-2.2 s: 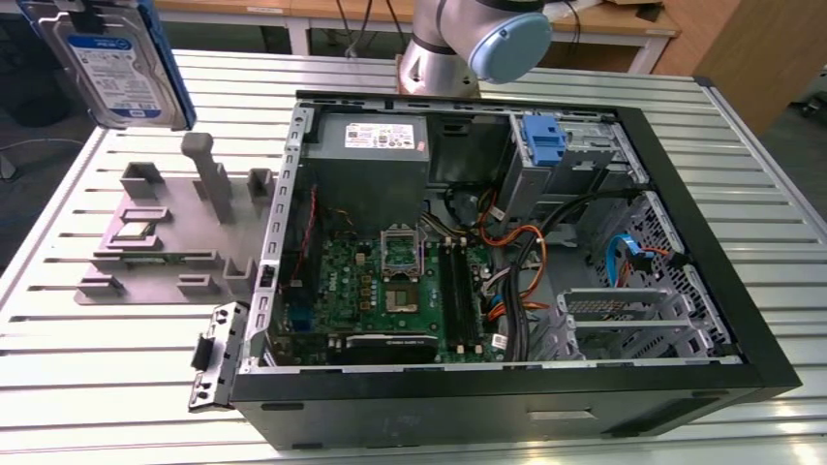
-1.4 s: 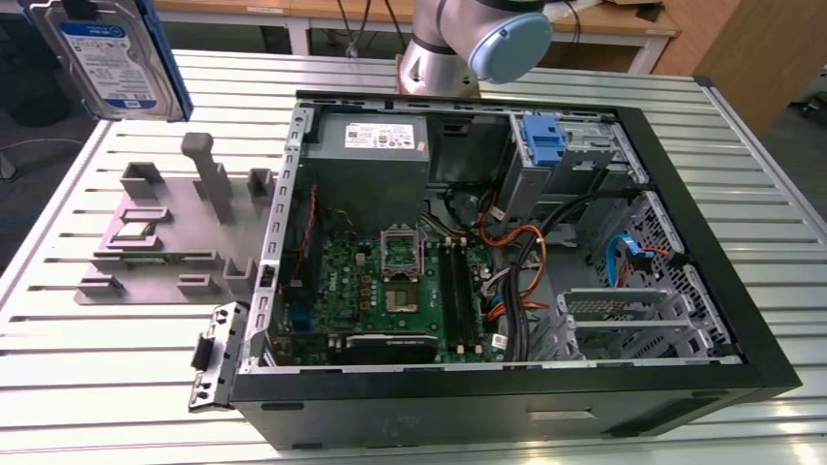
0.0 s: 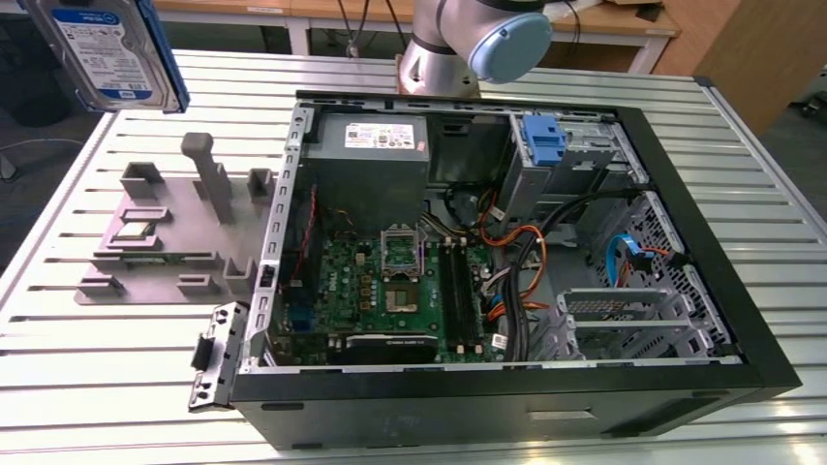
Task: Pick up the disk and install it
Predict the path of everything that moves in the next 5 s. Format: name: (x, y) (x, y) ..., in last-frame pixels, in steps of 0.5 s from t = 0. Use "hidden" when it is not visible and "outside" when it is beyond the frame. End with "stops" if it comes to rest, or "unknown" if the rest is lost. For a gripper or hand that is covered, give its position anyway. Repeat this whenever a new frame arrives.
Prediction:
hard disk in blue caddy: (107, 48) (107, 48) (106, 46) (105, 43) (104, 40) (103, 37) (102, 34) (110, 34) (118, 34) (126, 34) (134, 35)

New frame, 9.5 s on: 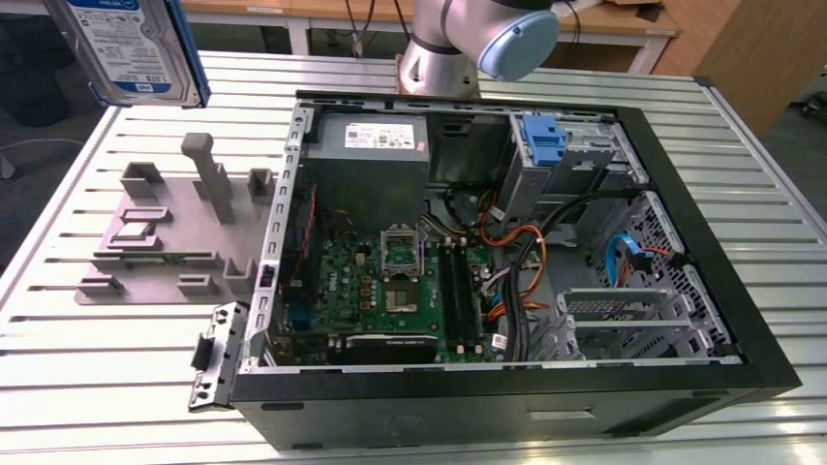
hard disk in blue caddy: (128, 40) (132, 39) (134, 37) (134, 36) (133, 35) (136, 35) (140, 35) (149, 35) (161, 35) (173, 36) (183, 36)

